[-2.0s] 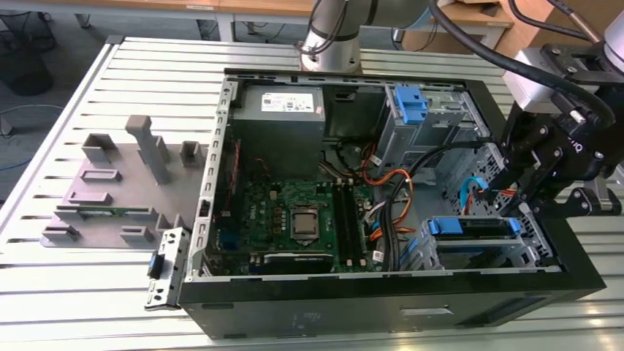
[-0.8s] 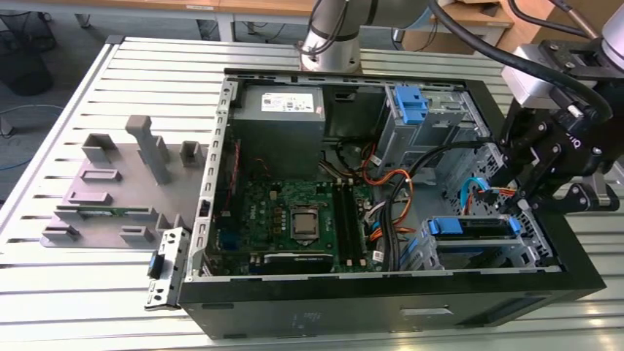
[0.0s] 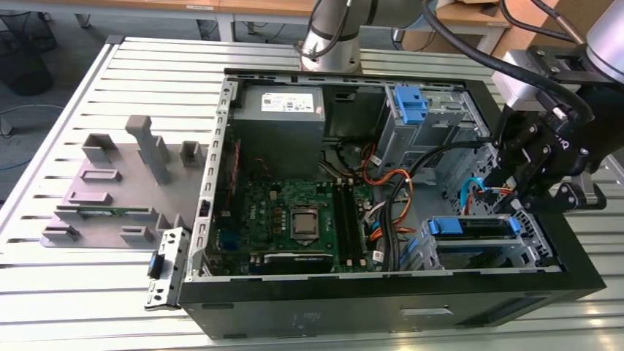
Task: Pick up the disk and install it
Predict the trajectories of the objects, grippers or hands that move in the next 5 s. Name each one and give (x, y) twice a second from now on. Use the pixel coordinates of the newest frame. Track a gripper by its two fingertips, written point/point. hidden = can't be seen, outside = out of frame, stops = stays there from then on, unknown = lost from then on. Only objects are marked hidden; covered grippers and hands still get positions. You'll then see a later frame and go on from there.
gripper: (494, 185)/(505, 209) (492, 190)/(503, 214) (491, 194)/(503, 218) (491, 194)/(503, 218) (488, 194)/(499, 218) (487, 195)/(498, 218) (487, 195)/(498, 219) (487, 195)/(498, 219) (488, 197)/(497, 217) (490, 203)/(494, 211) (491, 205)/(493, 209)

